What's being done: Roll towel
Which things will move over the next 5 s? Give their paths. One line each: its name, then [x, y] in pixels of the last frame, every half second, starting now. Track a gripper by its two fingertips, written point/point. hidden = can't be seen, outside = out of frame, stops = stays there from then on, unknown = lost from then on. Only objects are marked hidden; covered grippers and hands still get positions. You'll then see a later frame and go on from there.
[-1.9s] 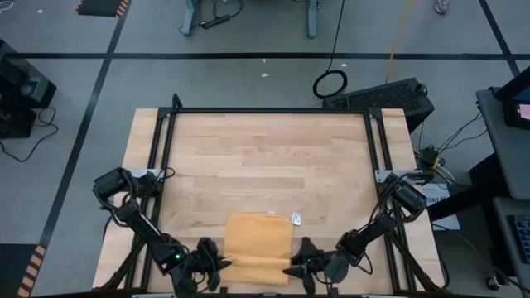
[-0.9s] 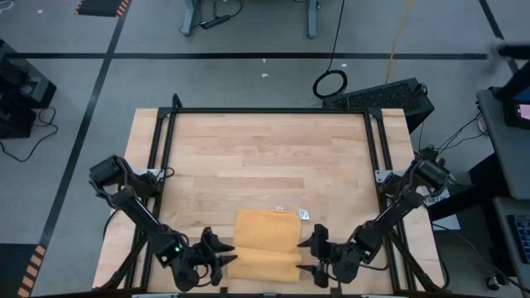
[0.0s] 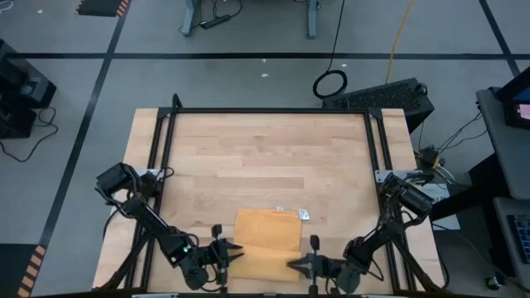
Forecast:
robot's left gripper: [243, 249]/[243, 256] [243, 235]/[244, 239] [243, 233]/[244, 237] [242, 234]/[243, 238] [242, 235]/[243, 240] [242, 235]/[243, 240] [242, 236]/[243, 240] [242, 237]/[242, 241] [242, 237]/[242, 241] [240, 249]/[239, 263] [243, 257]/[242, 274]
robot's right gripper: [287, 265]/[287, 264] [285, 250]/[285, 250] [286, 254]/[287, 252] [305, 285]/[303, 268] [292, 285]/[294, 265] [288, 279]/[289, 260] [284, 270]/[285, 254] [287, 268]/[286, 253] [289, 257]/[288, 248] [288, 252]/[287, 251] [286, 250]/[286, 249]

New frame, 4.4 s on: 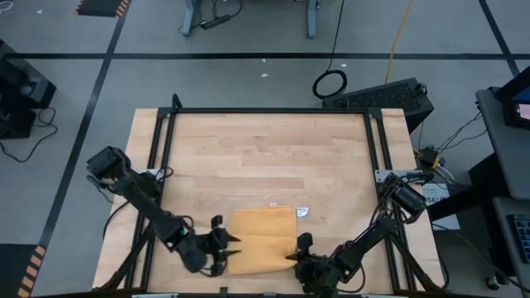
yellow towel: [263, 239] [262, 237] [262, 233] [257, 234] [253, 239] [249, 249] [246, 253] [245, 250] [246, 249] [247, 248] [251, 238]
robot's left gripper: [241, 241]/[241, 251] [241, 258]/[240, 275] [243, 254]/[243, 265] [243, 259]/[243, 261] [231, 252]/[232, 254] [231, 266]/[231, 268] [221, 264]/[222, 266] [223, 257]/[223, 259] [226, 261]/[226, 263] [226, 260]/[227, 262] [234, 268]/[234, 270]
robot's right gripper: [288, 253]/[288, 252] [287, 251]/[286, 249] [286, 250]/[286, 249] [287, 251]/[286, 249] [282, 247]/[282, 245] [280, 258]/[279, 257] [269, 268]/[269, 267] [270, 264]/[270, 260] [278, 270]/[277, 255] [271, 272]/[270, 258] [277, 267]/[277, 266]

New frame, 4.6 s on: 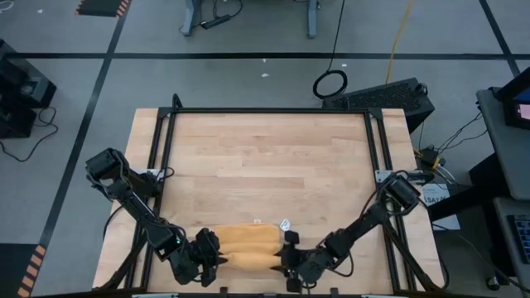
yellow towel: [247, 248] [253, 235] [259, 223] [263, 215] [262, 225] [261, 235] [259, 239] [259, 238] [258, 237] [256, 236] [254, 234]
robot's left gripper: [226, 259]/[227, 261] [240, 251]/[240, 253] [243, 199]/[243, 201] [241, 218]/[241, 219] [233, 244]/[234, 246] [235, 241]/[236, 243] [237, 235]/[238, 237] [238, 233]/[238, 235] [238, 232]/[239, 234] [240, 228]/[241, 231] [237, 224]/[236, 236]
robot's right gripper: [270, 268]/[270, 257] [281, 252]/[281, 252] [287, 205]/[287, 205] [288, 217]/[288, 216] [281, 247]/[281, 247] [281, 245]/[281, 245] [283, 243]/[284, 240] [288, 242]/[289, 228] [268, 234]/[268, 233] [269, 230]/[269, 230] [269, 229]/[269, 229]

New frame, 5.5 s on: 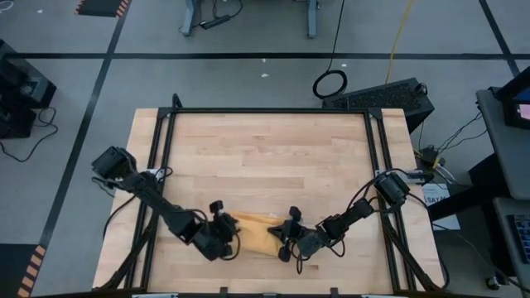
yellow towel: [254, 234] [255, 234] [255, 235] [256, 235] [257, 236] [258, 237] [260, 239] stops
robot's left gripper: [239, 221]/[241, 230] [235, 220]/[237, 228] [235, 221]/[237, 229] [243, 221]/[243, 229] [232, 220]/[233, 228] [240, 225]/[240, 233] [242, 229]/[243, 237] [239, 224]/[239, 232] [239, 226]/[241, 234] [250, 232]/[251, 241] [250, 237]/[251, 249]
robot's right gripper: [270, 229]/[270, 229] [269, 230]/[269, 230] [265, 230]/[265, 230] [266, 231]/[266, 231] [266, 232]/[266, 232] [265, 237]/[265, 237] [267, 240]/[267, 240] [280, 243]/[280, 243] [288, 244]/[288, 244] [295, 237]/[295, 237] [299, 251]/[299, 251]

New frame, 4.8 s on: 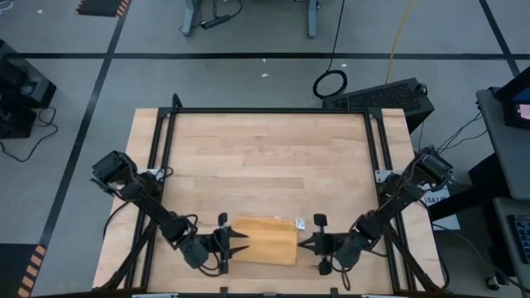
yellow towel: [263, 241] [263, 241] [263, 241] [263, 241] [263, 241] [263, 241] [263, 241] [266, 238] [264, 239] [274, 245] [278, 248]
robot's left gripper: [249, 237]/[249, 246] [248, 245]/[247, 262] [240, 240]/[242, 257] [242, 238]/[244, 254] [243, 243]/[243, 259] [246, 251]/[244, 272] [245, 241]/[245, 260] [248, 239]/[248, 256] [243, 239]/[242, 256] [247, 251]/[246, 270] [254, 244]/[253, 262]
robot's right gripper: [298, 244]/[298, 244] [305, 259]/[305, 259] [301, 253]/[301, 245] [294, 247]/[294, 239] [306, 259]/[303, 249] [305, 262]/[300, 245] [288, 252]/[286, 234] [282, 237]/[282, 236] [282, 238]/[282, 237] [301, 262]/[299, 255] [308, 255]/[307, 238]

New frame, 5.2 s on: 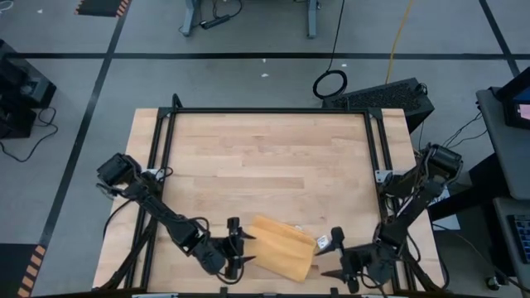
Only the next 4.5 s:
yellow towel: [279, 248] [276, 243] [272, 238] [273, 240] [273, 240] [273, 240] [273, 240] [272, 238] [269, 236] [268, 235]
robot's left gripper: [256, 240]/[256, 257] [252, 212]/[256, 226] [249, 219]/[255, 233] [253, 239]/[253, 256] [260, 244]/[259, 262] [268, 239]/[267, 256] [268, 230]/[267, 247] [268, 229]/[268, 245] [265, 237]/[265, 255] [241, 231]/[241, 246]
robot's right gripper: [319, 272]/[314, 254] [316, 271]/[313, 256] [313, 261]/[311, 246] [312, 277]/[306, 258] [306, 271]/[301, 256] [309, 268]/[302, 253] [303, 265]/[297, 250] [295, 257]/[292, 238] [294, 250]/[292, 244] [294, 247]/[294, 246]

